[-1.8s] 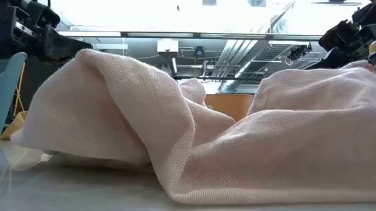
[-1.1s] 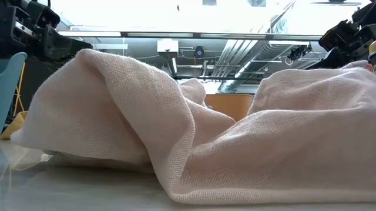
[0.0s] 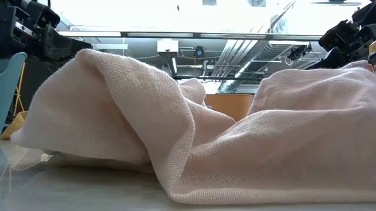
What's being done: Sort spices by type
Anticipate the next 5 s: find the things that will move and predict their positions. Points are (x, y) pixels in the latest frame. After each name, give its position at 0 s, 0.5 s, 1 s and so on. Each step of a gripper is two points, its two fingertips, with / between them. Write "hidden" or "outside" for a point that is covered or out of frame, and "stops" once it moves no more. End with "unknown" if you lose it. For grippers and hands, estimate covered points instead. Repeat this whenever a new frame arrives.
robot's right gripper: (296, 78)/(296, 78) (296, 78)/(296, 78) (296, 78)/(296, 78) (296, 78)/(296, 78) (296, 78)/(296, 78) (296, 78)/(296, 78) (296, 78)/(296, 78) (296, 78)/(296, 78) (288, 62)/(288, 62) (287, 46)/(287, 46) (286, 22)/(288, 28)

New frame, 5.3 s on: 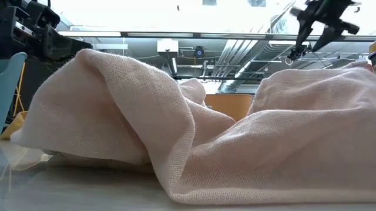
robot's right gripper: (294, 51)/(310, 54) (287, 98)/(298, 97) (300, 107)/(301, 107) (297, 108)/(297, 108) (296, 111)/(296, 111) (294, 103)/(294, 103) (291, 102)/(291, 102) (295, 110)/(295, 110) (294, 111)/(294, 111) (283, 104)/(283, 104) (287, 89)/(287, 89)

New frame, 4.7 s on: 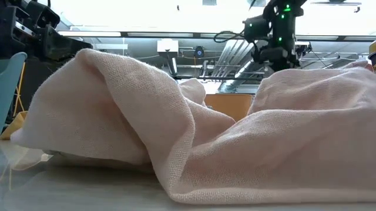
robot's right gripper: (282, 91)/(282, 91) (288, 93)/(285, 94) (295, 104)/(283, 106) (303, 120)/(290, 121) (295, 107)/(289, 106) (311, 26)/(311, 41) outside outside outside outside (308, 43)/(300, 50)

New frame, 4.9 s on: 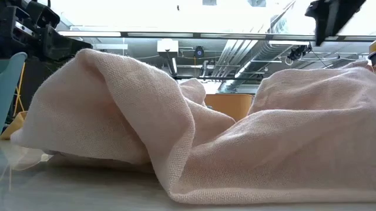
robot's left gripper: (92, 47)/(92, 47) (92, 48)/(92, 48) (92, 48)/(92, 48) outside (108, 43)/(113, 35) (116, 89)/(118, 88) (105, 101)/(105, 101) (109, 108)/(109, 108) (121, 107)/(121, 107) (134, 88)/(134, 88) (122, 88)/(124, 86)
robot's right gripper: (327, 39)/(315, 47) (261, 39)/(259, 48) (205, 11)/(212, 29) outside/(176, 12) outside/(179, 14) outside/(176, 11) outside/(176, 9) outside/(176, 9) outside/(177, 10) outside/(177, 12) outside/(177, 13)

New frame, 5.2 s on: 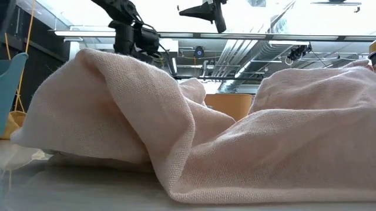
red spice tin with gold base: hidden hidden hidden hidden (157, 69) (165, 43) (176, 29) (181, 31) (182, 31) (187, 26) (188, 27)
robot's left gripper: (123, 95)/(120, 93) (128, 99)/(118, 100) (125, 108)/(113, 108) (128, 112)/(119, 114) (137, 86)/(136, 89) (160, 36)/(160, 32) (175, 29)/(172, 24) (175, 30)/(172, 25) (178, 29)/(175, 25) (181, 26)/(178, 21) (184, 23)/(180, 17)
robot's right gripper: outside/(177, 13) outside/(180, 21) outside/(180, 21) outside/(180, 21) outside/(184, 4) outside outside (190, 12)/(198, 25) (186, 17)/(195, 32) (184, 26)/(193, 38) (186, 28)/(191, 35)

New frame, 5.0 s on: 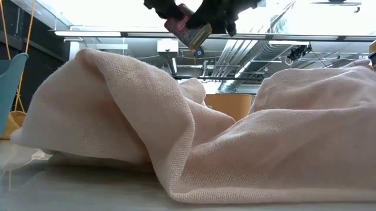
red spice tin with gold base: (188, 27) (229, 32) (341, 0) hidden hidden hidden hidden hidden hidden hidden hidden
spice packet: hidden hidden hidden hidden hidden hidden hidden hidden hidden (227, 3) (274, 2)
robot's left gripper: (184, 23)/(180, 17) (165, 22)/(162, 13) (166, 36)/(165, 21) (185, 35)/(183, 16) (193, 24)/(191, 3) outside outside outside outside outside outside
robot's right gripper: (186, 28)/(191, 35) (230, 30)/(233, 38) outside outside outside outside outside outside outside outside outside

